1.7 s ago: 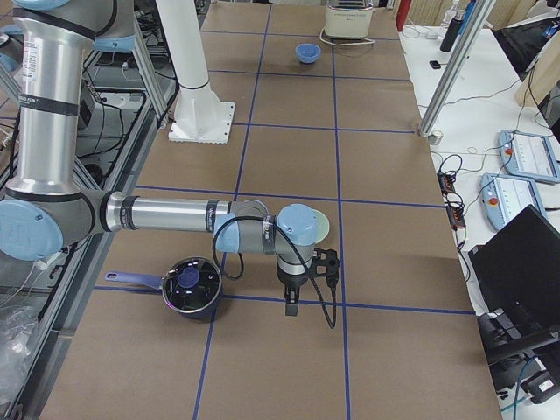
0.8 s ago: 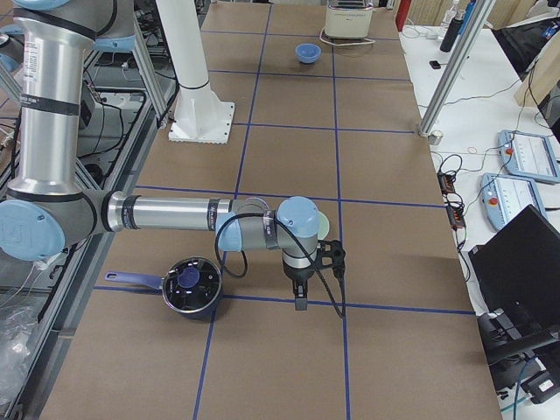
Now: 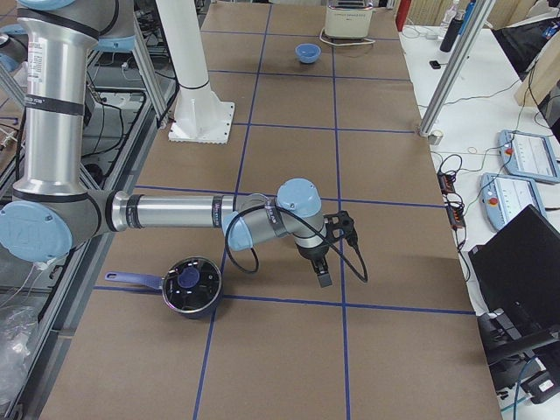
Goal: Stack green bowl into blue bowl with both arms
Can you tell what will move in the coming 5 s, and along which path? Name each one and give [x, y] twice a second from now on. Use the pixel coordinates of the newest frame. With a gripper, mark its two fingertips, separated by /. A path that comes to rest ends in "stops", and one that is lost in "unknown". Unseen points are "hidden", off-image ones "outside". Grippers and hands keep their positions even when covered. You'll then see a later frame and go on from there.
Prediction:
blue bowl: [308, 53] [308, 53] [308, 53] [308, 53] [309, 53] [310, 52] [311, 52] [317, 60] [312, 83] [308, 105] [305, 121]
robot's left gripper: outside outside [320, 17]/[317, 23] [315, 36]/[312, 43] [312, 43]/[310, 49] [312, 49]/[312, 50] [314, 47]/[314, 47] [318, 53]/[318, 54] [310, 88]/[310, 88] [307, 106]/[306, 107] [308, 114]/[308, 115]

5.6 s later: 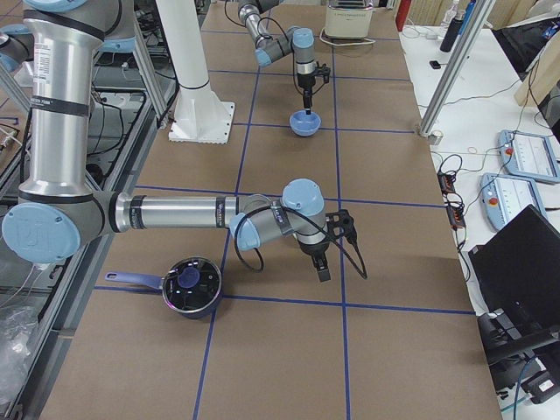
green bowl: hidden hidden [310, 228] [310, 228] [310, 228] [310, 228] [310, 228] [313, 213] [318, 195] [322, 176] [318, 140]
robot's left gripper: [310, 111]/[309, 117] [321, 74]/[319, 83] [334, 25]/[329, 34] outside/[325, 2] outside stops
robot's right gripper: [316, 249]/[325, 276] [319, 232]/[324, 259] [313, 213]/[315, 237] [310, 214]/[311, 237] [313, 221]/[315, 242] [314, 231]/[316, 245] [310, 237]/[312, 249] [310, 242]/[310, 246] [313, 230]/[314, 232] [326, 181]/[326, 182] [324, 128]/[324, 129]

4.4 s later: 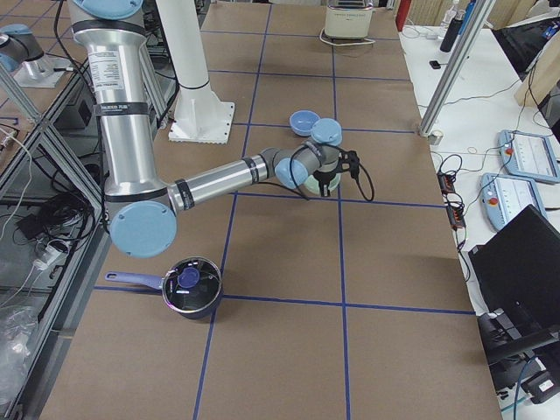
green bowl: [322, 180] [318, 145] [315, 109] [311, 109] [307, 115] [305, 118] stops
robot's right gripper: [324, 189]/[324, 190] [326, 134]/[326, 135] [309, 115]/[309, 116] [304, 124]/[304, 124] [301, 129]/[301, 130] [301, 130]/[301, 131] [312, 124]/[308, 136] [339, 138]/[339, 156] [347, 192]/[352, 214] [313, 261]/[317, 290] [283, 294]/[281, 326]

